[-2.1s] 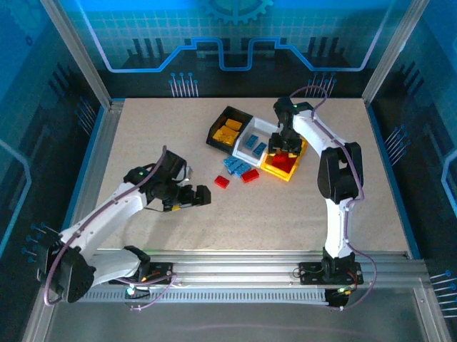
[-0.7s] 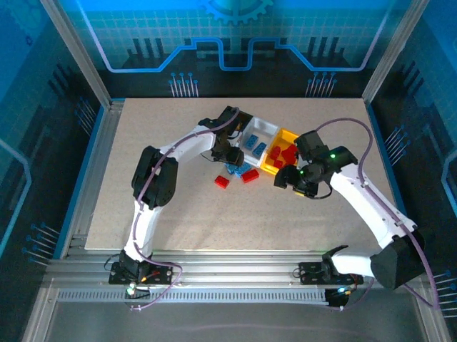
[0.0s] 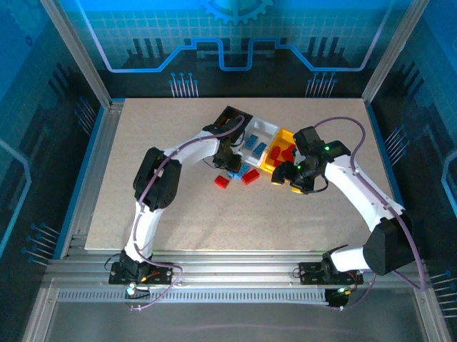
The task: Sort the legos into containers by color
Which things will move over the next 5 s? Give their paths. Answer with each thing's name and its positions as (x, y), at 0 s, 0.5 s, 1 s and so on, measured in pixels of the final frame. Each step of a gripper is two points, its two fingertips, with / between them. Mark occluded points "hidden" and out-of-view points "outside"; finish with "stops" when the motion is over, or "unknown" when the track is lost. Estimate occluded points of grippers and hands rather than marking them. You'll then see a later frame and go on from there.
blue lego brick: (234, 169) (215, 188) (208, 185) (208, 185) (208, 184) (219, 173) (248, 147) (261, 138) stops
blue lego brick: (241, 171) (234, 177) stops
red lego brick: (222, 182) (208, 198) stops
robot's left gripper: (230, 170)/(234, 171) (211, 185)/(219, 187) (208, 185)/(219, 188) (204, 181)/(217, 185) (204, 185)/(212, 188) (205, 178)/(212, 178) (248, 135)/(253, 131) (259, 137)/(267, 130) (246, 139)/(259, 131) (197, 181)/(215, 181) (192, 195)/(209, 201)
robot's right gripper: (275, 182)/(291, 189) (268, 184)/(283, 190) (266, 186)/(282, 192) (267, 190)/(283, 196) (267, 191)/(283, 196) (272, 187)/(288, 193) (280, 182)/(295, 189) (288, 186)/(303, 194) (276, 191)/(293, 199) (249, 187)/(267, 193) (249, 188)/(266, 193)

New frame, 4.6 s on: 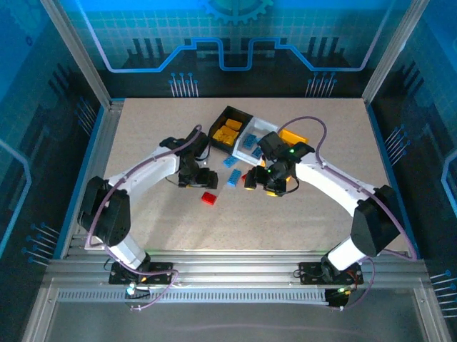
red lego brick: (208, 198) (208, 198) (208, 198) (209, 198) (224, 185) (266, 148) (282, 154) hidden hidden hidden hidden
robot's left gripper: (194, 186)/(212, 187) (193, 195)/(210, 200) (202, 195)/(217, 202) (204, 196)/(214, 200) (216, 188)/(226, 189) (263, 148)/(271, 144) (280, 145)/(292, 135) (278, 148)/(290, 138) (251, 150)/(267, 146) (198, 179)/(222, 178) (175, 198)/(199, 195)
robot's right gripper: (249, 188)/(267, 193) (249, 188)/(267, 193) (259, 191)/(277, 197) (265, 192)/(282, 199) (275, 187)/(292, 195) (284, 189)/(300, 198) (287, 188)/(302, 198) (287, 187)/(302, 198) (285, 190)/(300, 202) (264, 183)/(280, 192) (249, 176)/(265, 183)

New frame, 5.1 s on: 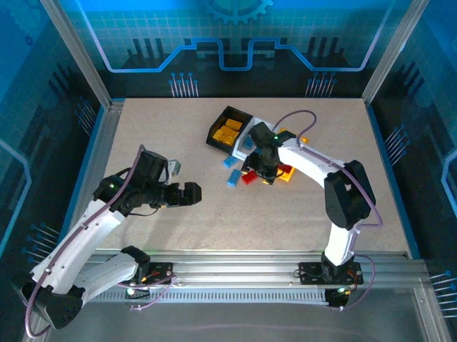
blue lego brick: (234, 177) (234, 177) (234, 177) (234, 177) (234, 177) (234, 177) (234, 177) (234, 177) (235, 180) (247, 158) (256, 142)
red lego brick: (250, 176) (250, 176) (250, 176) (250, 178) (254, 185) (270, 175) (287, 158) stops
robot's left gripper: (175, 199)/(199, 196) (171, 201)/(195, 198) (168, 202)/(193, 200) (168, 203)/(192, 200) (173, 202)/(197, 198) (186, 199)/(210, 195) (215, 179)/(235, 181) (226, 178)/(241, 180) (234, 178)/(240, 179) (247, 153)/(254, 154) (246, 136)/(267, 131)
robot's right gripper: (247, 173)/(262, 180) (244, 169)/(258, 176) (245, 173)/(259, 179) (247, 173)/(259, 179) (252, 188)/(260, 192) (259, 179)/(266, 181) (285, 156)/(292, 159) (285, 151)/(298, 157) (289, 158)/(302, 165) (286, 172)/(298, 179) (287, 175)/(299, 182)

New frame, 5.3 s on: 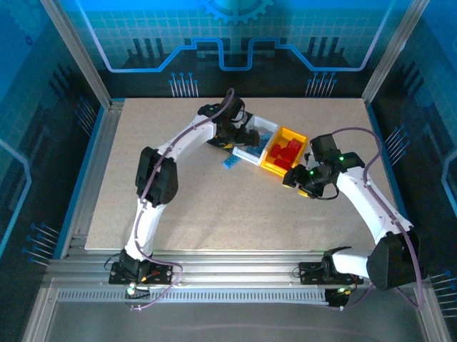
blue lego brick: (265, 137) (265, 137) (265, 137) (262, 139) (250, 146) (256, 138) (261, 131) stops
blue lego brick: (257, 145) (257, 145) (257, 145) (254, 147) (243, 155) (249, 147) (254, 140) (254, 140) (254, 141) (250, 145) (250, 146)
blue lego brick: (231, 161) (231, 161) (231, 161) hidden (216, 181) (218, 179) (218, 173) (231, 142) (254, 130) (258, 142) (258, 143)
red lego brick: (285, 152) (285, 152) (285, 152) (282, 154) (273, 157) (279, 149) hidden hidden (285, 143) stops
red lego brick: (287, 157) (287, 157) (287, 157) (285, 158) (277, 161) (281, 154) (284, 148) stops
black container: (229, 128) (229, 128) (229, 128) (226, 132) (213, 146) (220, 140) (224, 135) stops
white container: (256, 140) (256, 140) (256, 140) (253, 143) (243, 152) (249, 145) (254, 139) stops
yellow container: (284, 153) (284, 153) (284, 153) (282, 154) (274, 157) (280, 150) (285, 144) stops
robot's left gripper: (232, 146)/(254, 145) (223, 153)/(238, 160) (223, 160)/(234, 166) (223, 162)/(228, 165) (216, 180)/(223, 181) (234, 145)/(240, 144) (218, 175)/(224, 174) (232, 136)/(238, 134) (255, 126)/(261, 124) (245, 132)/(266, 127) (210, 154)/(233, 152)
robot's right gripper: (285, 184)/(298, 191) (281, 181)/(293, 188) (281, 180)/(294, 186) (281, 179)/(294, 186) (279, 180)/(291, 187) (284, 176)/(295, 183) (280, 153)/(291, 160) (283, 155)/(293, 163) (294, 171)/(306, 178) (298, 175)/(311, 183) (297, 173)/(311, 181)

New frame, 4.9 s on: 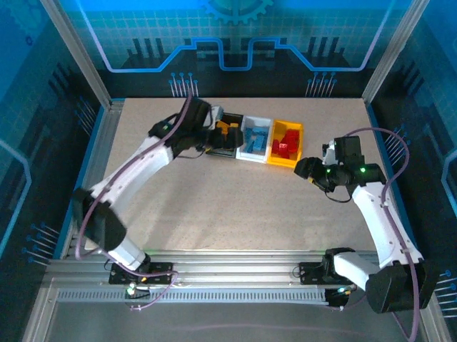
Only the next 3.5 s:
robot's left gripper: (218, 144)/(241, 141) (179, 168)/(204, 168) (157, 164)/(184, 163) (139, 165)/(166, 159) (141, 163)/(166, 160) (145, 162)/(169, 160) stops
robot's right gripper: (296, 170)/(309, 179) (308, 168)/(327, 169) (306, 155)/(325, 154) (296, 163)/(313, 160) (293, 161)/(316, 157) stops

